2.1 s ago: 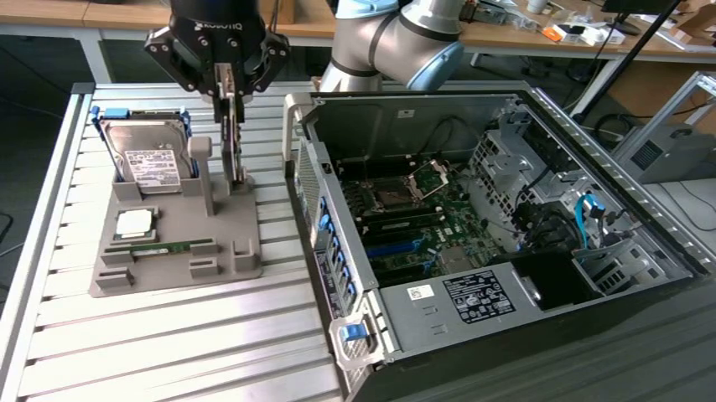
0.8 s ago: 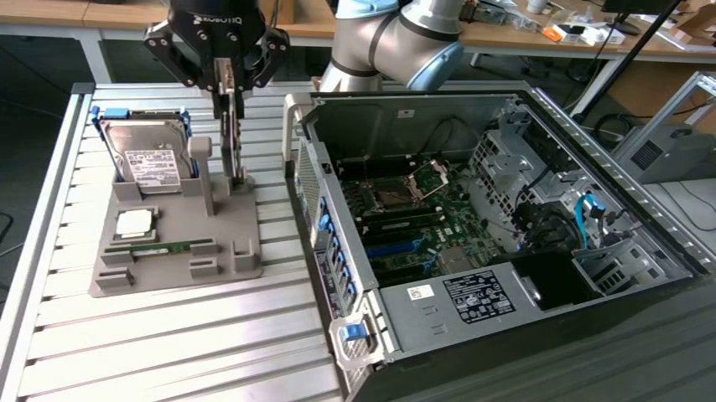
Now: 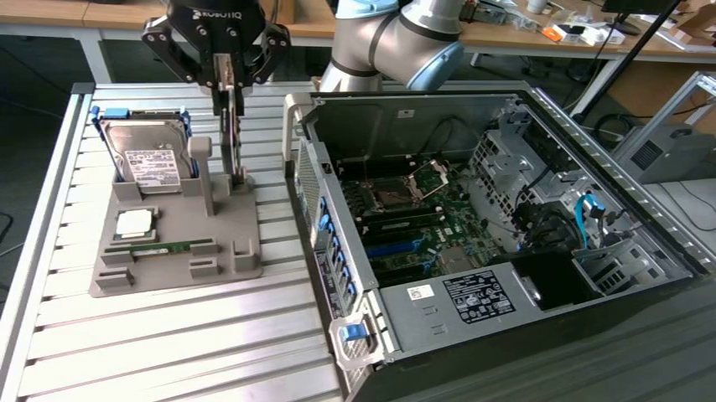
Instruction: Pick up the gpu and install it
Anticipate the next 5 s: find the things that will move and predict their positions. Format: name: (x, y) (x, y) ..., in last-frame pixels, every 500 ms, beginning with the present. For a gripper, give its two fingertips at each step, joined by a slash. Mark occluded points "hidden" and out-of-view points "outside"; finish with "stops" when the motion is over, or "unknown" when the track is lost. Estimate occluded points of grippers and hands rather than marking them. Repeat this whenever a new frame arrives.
graphics card: (229, 116) (229, 115) (229, 113) (228, 112) (228, 111) (228, 108) (228, 106) (227, 104) (227, 102) stops
gripper: (237, 108)/(221, 108) (237, 107)/(221, 106) (236, 105)/(221, 105) (236, 103)/(221, 103) (236, 102)/(220, 102) (236, 100)/(220, 100) (236, 98)/(220, 98) (236, 95)/(220, 95) (236, 94)/(219, 93) stops

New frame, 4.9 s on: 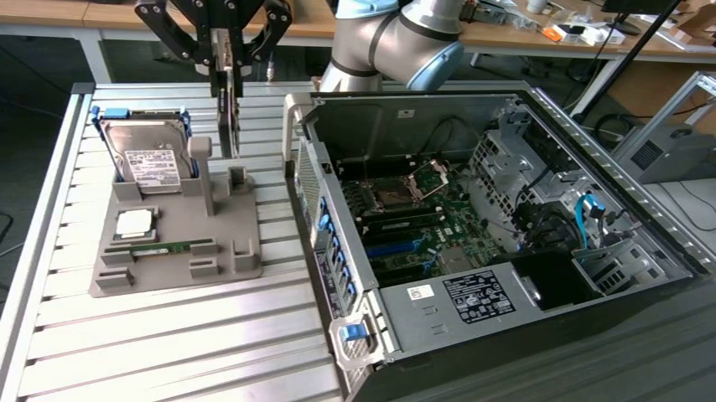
graphics card: (227, 98) (226, 96) (226, 93) (226, 91) (226, 89) (226, 87) (225, 85) (225, 82) (225, 80) stops
gripper: (236, 90)/(219, 89) (236, 88)/(219, 87) (235, 85)/(219, 85) (235, 84)/(219, 83) (235, 82)/(218, 81) (235, 80)/(218, 79) (235, 77)/(218, 77) (235, 75)/(218, 75) (235, 73)/(217, 72) (234, 69)/(217, 69) (234, 66)/(217, 66)

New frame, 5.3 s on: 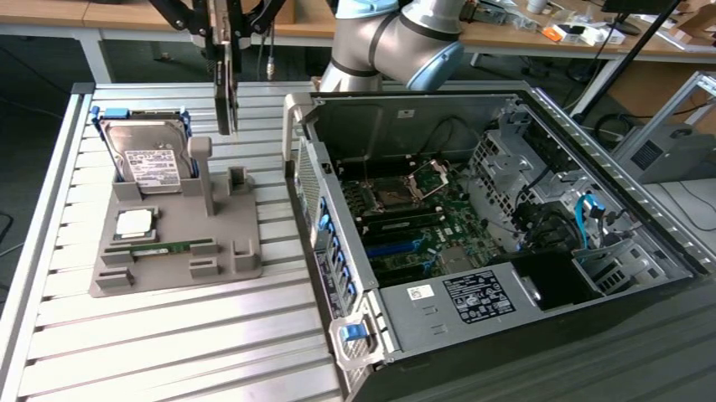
graphics card: (225, 73) (224, 70) (224, 66) (224, 61) (224, 60) (224, 59) (225, 57) (225, 56) (227, 58) stops
gripper: (234, 65)/(217, 64) (234, 62)/(216, 62) (234, 60)/(216, 60) (234, 55)/(216, 55) (233, 49)/(215, 48) (233, 45)/(215, 44) (234, 46)/(215, 45) (236, 49)/(218, 48) (238, 50)/(220, 50) stops

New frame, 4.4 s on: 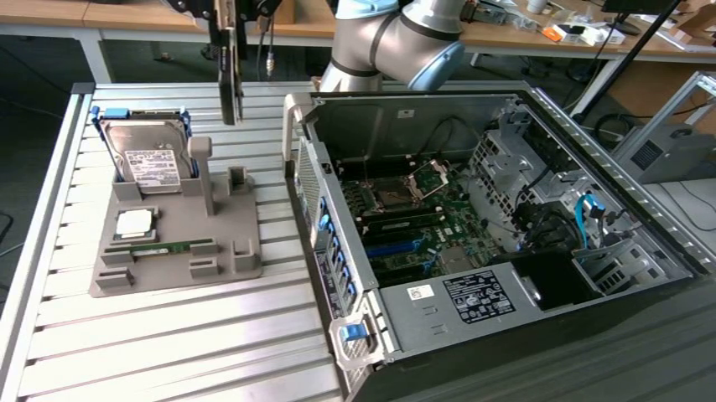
graphics card: (229, 59) (230, 61) (231, 62) (231, 62) (233, 64) (234, 64) (237, 64) (239, 64) (242, 64) stops
gripper: (239, 52)/(221, 51) (240, 53)/(222, 52) (241, 54)/(222, 53) (242, 55)/(223, 54) (243, 55)/(224, 54) (244, 55)/(226, 55) (247, 55)/(228, 55) (249, 56)/(231, 55) (251, 56)/(232, 55) stops

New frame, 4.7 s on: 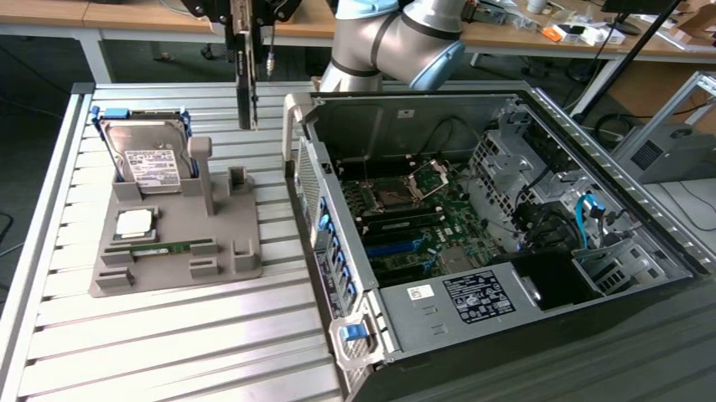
graphics card: (245, 64) (247, 64) (248, 64) (250, 64) (252, 64) (253, 64) (255, 64) (257, 64) (259, 64) stops
gripper: (254, 56)/(236, 55) (256, 56)/(238, 55) (258, 56)/(240, 55) (259, 56)/(241, 56) (261, 56)/(243, 56) (262, 56)/(244, 56) (264, 57)/(246, 56) (265, 57)/(247, 56) stops

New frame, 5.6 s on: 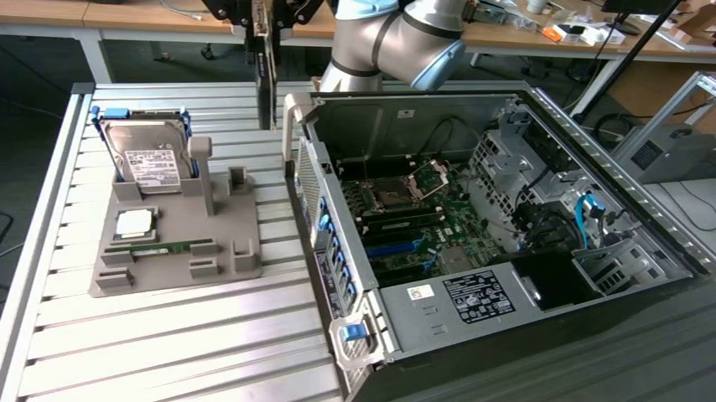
graphics card: (265, 64) (267, 64) (268, 64) (270, 65) (272, 65) (273, 65) (275, 65) (276, 66) stops
gripper: (272, 58)/(254, 57) (274, 58)/(256, 57) (275, 58)/(258, 58) (277, 59)/(259, 58) (278, 59)/(261, 59) (280, 60)/(263, 59) (282, 60)/(264, 59) (283, 60)/(265, 60) stops

